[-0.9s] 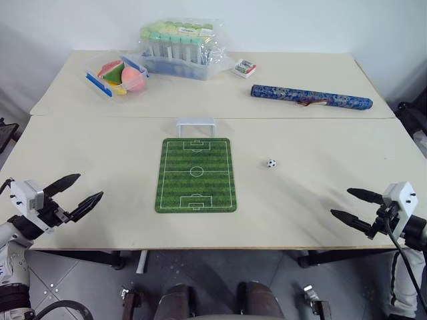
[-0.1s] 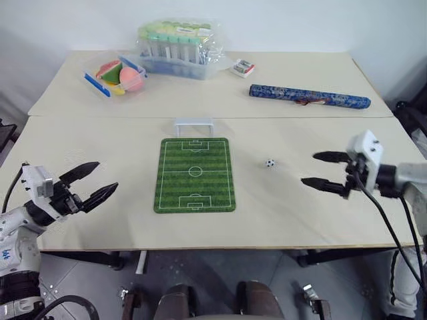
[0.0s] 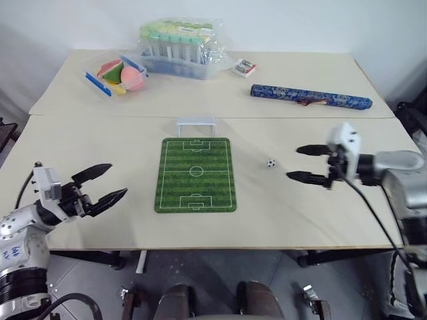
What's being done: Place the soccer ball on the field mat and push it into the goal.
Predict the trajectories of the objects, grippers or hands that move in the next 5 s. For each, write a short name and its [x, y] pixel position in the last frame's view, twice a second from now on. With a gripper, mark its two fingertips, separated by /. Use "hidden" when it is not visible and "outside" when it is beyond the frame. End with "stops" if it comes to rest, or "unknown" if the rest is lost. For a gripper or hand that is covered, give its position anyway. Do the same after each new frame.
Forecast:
small black and white soccer ball: [271, 163] [268, 162] [263, 160] [217, 179] [185, 197] [188, 200] [189, 199] [189, 198] [188, 198] [187, 177] [184, 140]
left gripper: [112, 165]/[127, 189] [121, 166]/[134, 192] [125, 171]/[136, 199] [123, 180]/[133, 208] [115, 190]/[125, 219] [112, 194]/[122, 222] [112, 191]/[123, 219] [113, 189]/[123, 218] [114, 188]/[124, 217] [114, 186]/[124, 215] [108, 171]/[121, 197]
right gripper: [296, 150]/[286, 174] [276, 154]/[269, 173] [263, 155]/[258, 167] [216, 174]/[214, 185] [183, 192]/[182, 203] [185, 195]/[185, 206] [186, 194]/[186, 212] [182, 198]/[184, 218] [178, 209]/[179, 217] [182, 176]/[182, 180] [202, 136]/[202, 141]

